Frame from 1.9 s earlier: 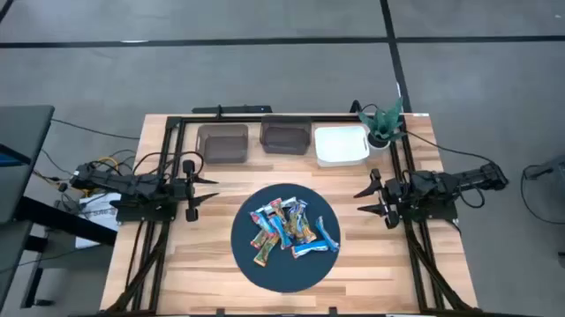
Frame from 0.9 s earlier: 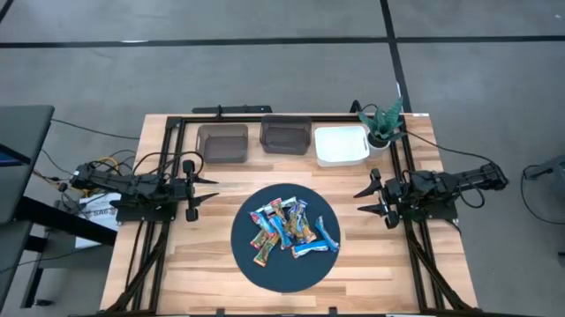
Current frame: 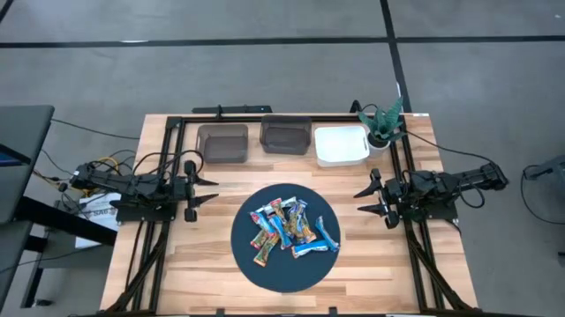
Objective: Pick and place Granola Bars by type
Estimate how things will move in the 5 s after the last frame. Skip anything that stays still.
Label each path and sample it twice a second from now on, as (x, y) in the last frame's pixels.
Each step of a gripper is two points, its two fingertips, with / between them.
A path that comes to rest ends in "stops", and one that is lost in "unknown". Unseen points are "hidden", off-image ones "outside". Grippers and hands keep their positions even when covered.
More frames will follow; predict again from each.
blue granola bar: (327, 234) (327, 234) (327, 234) (327, 234) (327, 234) (327, 234) (327, 235) (327, 235) (320, 227) (328, 158) (343, 138)
robot's left gripper: (220, 187)/(220, 196) (220, 184)/(219, 187) (210, 161)/(207, 163) (241, 170)/(244, 173) (241, 172)/(246, 176) (241, 192)/(243, 199) (238, 194)/(239, 201) (237, 194)/(239, 201) (238, 193)/(239, 200) (239, 191)/(241, 198) (239, 188)/(241, 195)
robot's right gripper: (357, 209)/(354, 198) (357, 209)/(354, 198) (359, 197)/(355, 188) (369, 182)/(362, 180) (338, 205)/(340, 200) (326, 225)/(330, 219) (326, 238)/(330, 233) (326, 238)/(328, 236) (317, 229)/(317, 229) (328, 157)/(328, 157) (343, 135)/(344, 135)

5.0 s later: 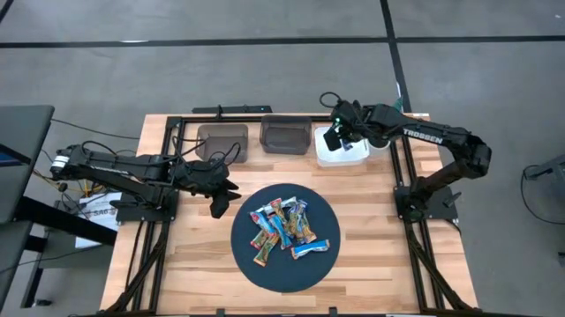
blue granola bar: (343, 138) (334, 146) stops
navy and gold granola bar: (292, 219) (292, 219) (292, 219) (292, 219) (292, 219) (292, 219) (289, 218) (285, 216) (284, 214) hidden (328, 137)
robot's left gripper: (239, 188)/(241, 195) (240, 174)/(244, 181) (246, 181)/(248, 189) (241, 199)/(241, 206) (236, 204)/(235, 212) (234, 205)/(233, 213) (234, 204)/(233, 212) (235, 204)/(234, 212) (235, 202)/(235, 210) (246, 182)/(247, 191) (250, 168)/(253, 176)
robot's right gripper: (343, 135)/(344, 135) (338, 141)/(343, 138) (326, 157)/(334, 151) (306, 191)/(315, 186) (292, 224)/(301, 222) (291, 225)/(299, 224) (290, 216)/(296, 215) (287, 218)/(290, 218) (287, 216)/(287, 216) (293, 189)/(293, 189) (333, 138)/(333, 138)

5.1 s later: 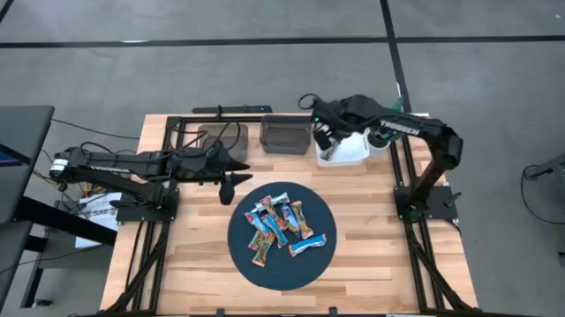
navy and gold granola bar: (328, 137) (334, 142) (340, 149) (342, 150) (344, 151) (345, 151) (345, 151) (345, 151) (345, 151) (345, 151) hidden
robot's left gripper: (250, 167)/(253, 175) (250, 159)/(253, 166) (250, 160)/(253, 168) (251, 183)/(251, 191) (243, 202)/(241, 209) (237, 211)/(236, 219) (237, 212)/(235, 219) (237, 212)/(235, 219) (236, 211)/(235, 219) (244, 198)/(244, 206) (252, 171)/(254, 179)
robot's right gripper: (339, 132)/(339, 132) (346, 141)/(346, 141) (339, 140)/(344, 137) (312, 172)/(318, 167) (301, 220)/(306, 215) (291, 238)/(296, 232) (295, 231)/(299, 225) (298, 237)/(301, 232) (297, 235)/(297, 234) (288, 196)/(289, 196) (315, 146)/(315, 146)

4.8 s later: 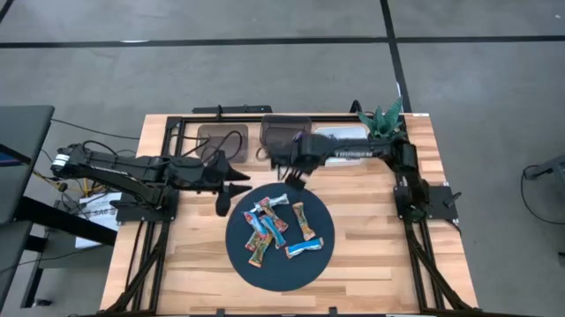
orange-brown granola bar: (303, 221) (303, 221) (303, 221) (303, 221) (303, 221) (303, 221) (303, 221) (303, 221) (299, 219) (292, 185) (293, 144)
robot's left gripper: (251, 178)/(252, 186) (252, 164)/(255, 172) (252, 160)/(254, 168) (253, 166)/(255, 174) (255, 183)/(257, 190) (260, 178)/(262, 186) (250, 192)/(251, 199) (248, 194)/(249, 202) (248, 194)/(250, 201) (254, 171)/(257, 178) (250, 150)/(255, 156)
robot's right gripper: (307, 165)/(307, 164) (333, 138)/(333, 138) (342, 142)/(345, 140) (321, 147)/(328, 140) (321, 186)/(326, 176) (314, 215)/(320, 209) (302, 223)/(307, 216) (300, 225)/(306, 219) (303, 221)/(304, 220) (290, 186)/(291, 184) (291, 131)/(292, 130)

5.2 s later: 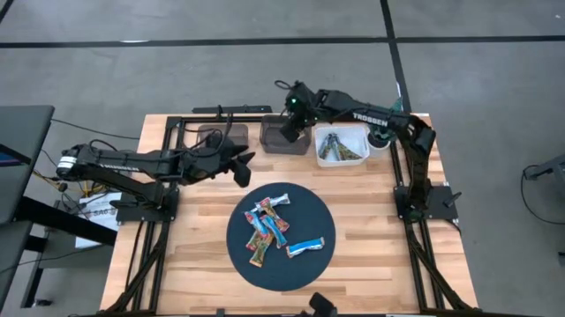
orange-brown granola bar: (295, 129) (286, 139) hidden (285, 139) stops
blue and orange granola bar: (305, 247) (305, 247) (305, 247) (305, 247) (305, 247) (304, 241) (300, 213) (295, 186) (292, 162) (293, 151) (295, 140)
robot's left gripper: (249, 147)/(255, 153) (250, 146)/(256, 152) (257, 166)/(260, 173) (251, 188)/(252, 195) (251, 189)/(252, 197) (251, 189)/(252, 196) (251, 189)/(253, 196) (255, 178)/(257, 185) (253, 159)/(258, 166) (251, 153)/(256, 159) (250, 150)/(256, 156)
robot's right gripper: (292, 123)/(293, 122) (290, 124)/(295, 119) (282, 170)/(287, 162) (301, 222)/(304, 213) (317, 247)/(314, 236) (307, 253)/(304, 239) (308, 252)/(307, 242) (298, 232)/(298, 230) (292, 158)/(294, 156) (296, 125)/(298, 124) (295, 125)/(299, 122)

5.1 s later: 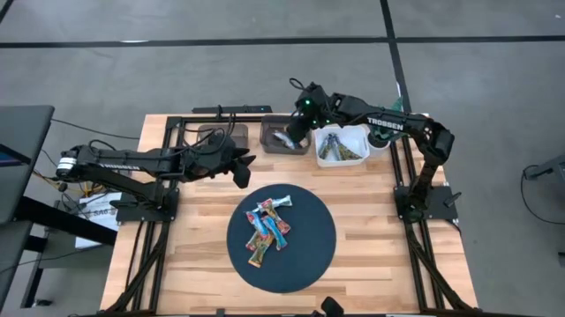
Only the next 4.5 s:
robot's left gripper: (250, 150)/(256, 156) (256, 167)/(259, 174) (247, 197)/(248, 204) (242, 235)/(243, 242) (263, 252)/(266, 259) (261, 248)/(265, 254) (272, 248)/(274, 250) (260, 236)/(265, 242) stops
robot's right gripper: (294, 125)/(299, 120) (290, 156)/(295, 149) (286, 206)/(290, 198) (296, 230)/(299, 220) (315, 237)/(315, 226) (336, 232)/(335, 223) stops

